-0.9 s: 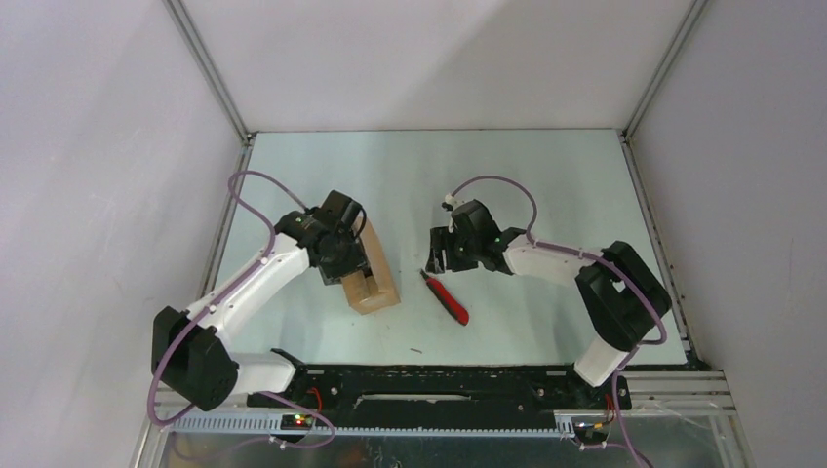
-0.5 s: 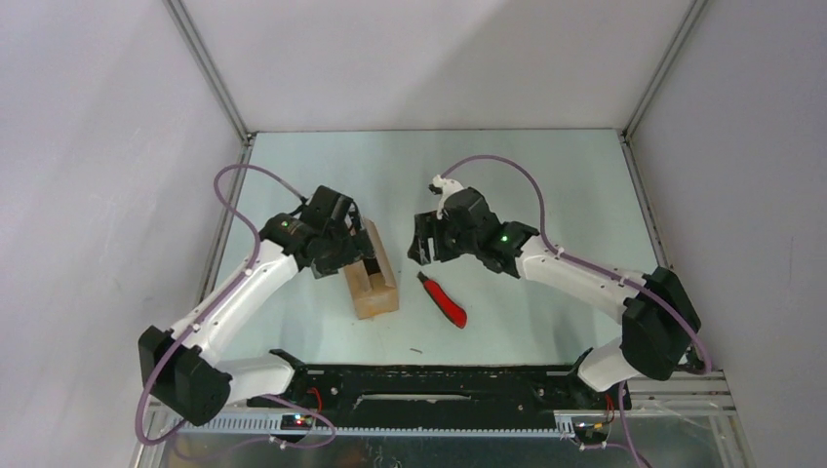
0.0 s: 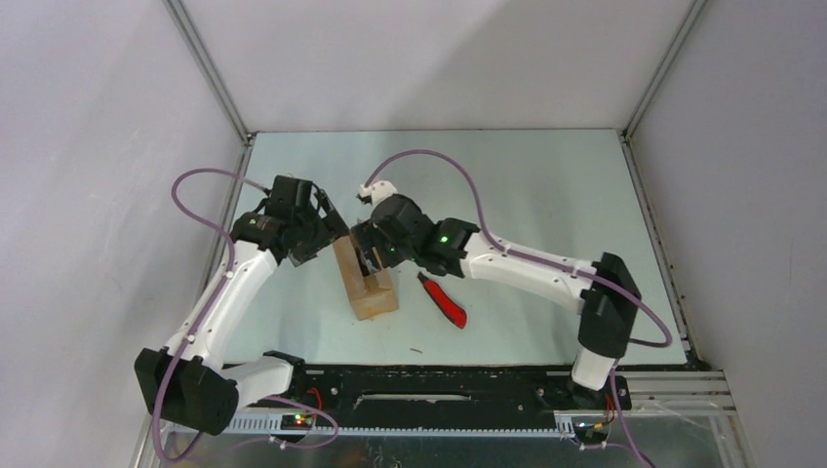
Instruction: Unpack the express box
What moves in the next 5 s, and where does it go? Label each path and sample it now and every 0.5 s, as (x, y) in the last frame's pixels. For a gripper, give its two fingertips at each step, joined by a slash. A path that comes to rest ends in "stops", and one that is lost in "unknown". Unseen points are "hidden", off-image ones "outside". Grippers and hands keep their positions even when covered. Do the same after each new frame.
brown cardboard box: (366, 273) (364, 277) (373, 268) (378, 253) (371, 236) (353, 214) (352, 180) (366, 153) (366, 144) (361, 160) (371, 212)
small orange packet: hidden hidden hidden hidden hidden (342, 213) hidden (394, 211) (454, 255) (529, 310) (529, 310)
robot's left gripper: (316, 252)/(347, 232) (326, 255)/(356, 235) (329, 263)/(356, 246) (336, 260)/(344, 255) (343, 241)/(343, 241) (326, 211)/(326, 211) (346, 200)/(346, 200) (373, 187)/(373, 187) (384, 181)/(384, 181) (344, 162)/(344, 162) (354, 212)/(361, 210)
robot's right gripper: (366, 257)/(391, 242) (384, 257)/(385, 256) (392, 249)/(392, 249) (395, 237)/(395, 237) (400, 229)/(400, 229) (377, 227)/(390, 224) (386, 217)/(392, 216) (393, 181)/(400, 176) (396, 170)/(405, 167) (400, 194)/(414, 191) (425, 234)/(447, 229)

